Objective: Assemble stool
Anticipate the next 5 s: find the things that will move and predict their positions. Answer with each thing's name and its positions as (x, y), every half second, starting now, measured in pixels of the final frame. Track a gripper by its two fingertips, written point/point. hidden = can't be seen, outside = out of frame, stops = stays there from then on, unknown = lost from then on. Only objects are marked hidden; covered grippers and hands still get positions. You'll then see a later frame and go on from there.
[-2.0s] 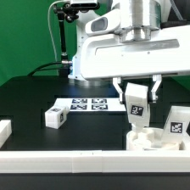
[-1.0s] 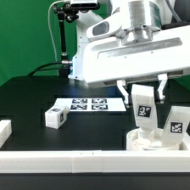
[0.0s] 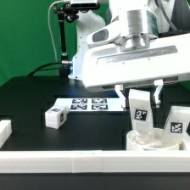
white tagged stool leg: (141, 114) (142, 115) (143, 116) (143, 116) (141, 117) (141, 120) (139, 122) (136, 122) stops
gripper: (132, 109)/(151, 107) (133, 110)/(152, 108) (136, 112)/(155, 110) (133, 112)/(152, 110) (131, 112)/(151, 110) (131, 116)/(150, 114) (130, 117)/(149, 116) (130, 119)/(149, 118) (122, 110)/(159, 106) (117, 102)/(155, 98) (115, 105)/(152, 102)

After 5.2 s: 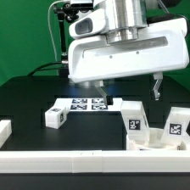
white tagged stool leg: (136, 123) (136, 123) (136, 123) (136, 123) (136, 123) (136, 123) (135, 123) (135, 124) (139, 124) (147, 124) (156, 125)
white tagged stool leg: (175, 128) (175, 128) (175, 128) (175, 128) (175, 128) (175, 128) (173, 127) (172, 126) (173, 126) (174, 124) (169, 122)
round white stool seat: (153, 143) (153, 143) (153, 143) (153, 143) (153, 143) (153, 143) (151, 143) (149, 143) (151, 143) (153, 143) (154, 143)
gripper: (113, 105)/(150, 101) (115, 106)/(152, 101) (113, 108)/(147, 101) (112, 109)/(141, 101) (122, 114)/(137, 105) (131, 115)/(137, 106) (134, 114)/(138, 108) (133, 114)/(137, 109) (132, 113)/(145, 109) (137, 112)/(156, 111) (144, 111)/(164, 111)

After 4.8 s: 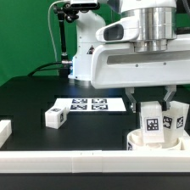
white tagged stool leg: (152, 125) (162, 124) (170, 124) (172, 125) (174, 125) stops
white tagged stool leg: (173, 123) (163, 120) (154, 119) (152, 119) stops
gripper: (141, 112)/(161, 111) (152, 111)/(172, 111) (164, 109)/(179, 111) (167, 109)/(178, 112) (164, 108)/(182, 113) (161, 102)/(188, 104) (159, 103)/outside (158, 105)/outside (162, 107)/outside (163, 109)/(187, 101) (171, 112)/(180, 104)

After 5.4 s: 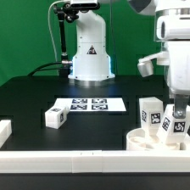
white tagged stool leg: (175, 126) (175, 126) (174, 126) (174, 126) (174, 126) (175, 127) (175, 127) (173, 127) (171, 128) (170, 127) (171, 126)
white tagged stool leg: (152, 119) (152, 119) (153, 119) (153, 119) (153, 119) (152, 119) (150, 119) (148, 119) (146, 119) (147, 119) (147, 117)
gripper: (180, 117)/(174, 109) (182, 120)/(164, 112) (175, 119)/(166, 114) (172, 119)/(167, 114) (169, 118)/(172, 115) (166, 118)/(178, 116) (165, 118)/(184, 117) (164, 118)/(184, 118) (164, 117)/(183, 119) (167, 117)/(183, 120) (174, 116)/(182, 121)

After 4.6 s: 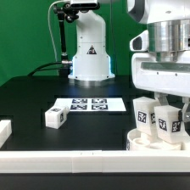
white tagged stool leg: (170, 127) (172, 126) (168, 126) (165, 126) stops
gripper: (168, 117)/(183, 120) (175, 116)/(182, 121) (177, 116)/(179, 121) (178, 107)/(185, 116) (174, 105)/outside (170, 101)/outside (167, 103)/outside (162, 105)/outside (161, 106)/(188, 99) (164, 113)/(176, 105) (163, 122)/(174, 112)

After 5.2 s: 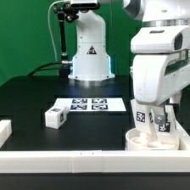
white tagged stool leg: (165, 126) (163, 126) (164, 126) (168, 126) (171, 126) (173, 126) (174, 127) (176, 128) stops
gripper: (162, 123)/(174, 113) (164, 121)/(170, 116) (161, 120)/(173, 116) (161, 120)/(178, 118) (163, 118)/(182, 119) (163, 117)/(181, 120) (166, 117)/(179, 121) (171, 116)/(178, 121) (174, 116)/(176, 122) (176, 116)/(174, 122) (177, 116)/(174, 122)

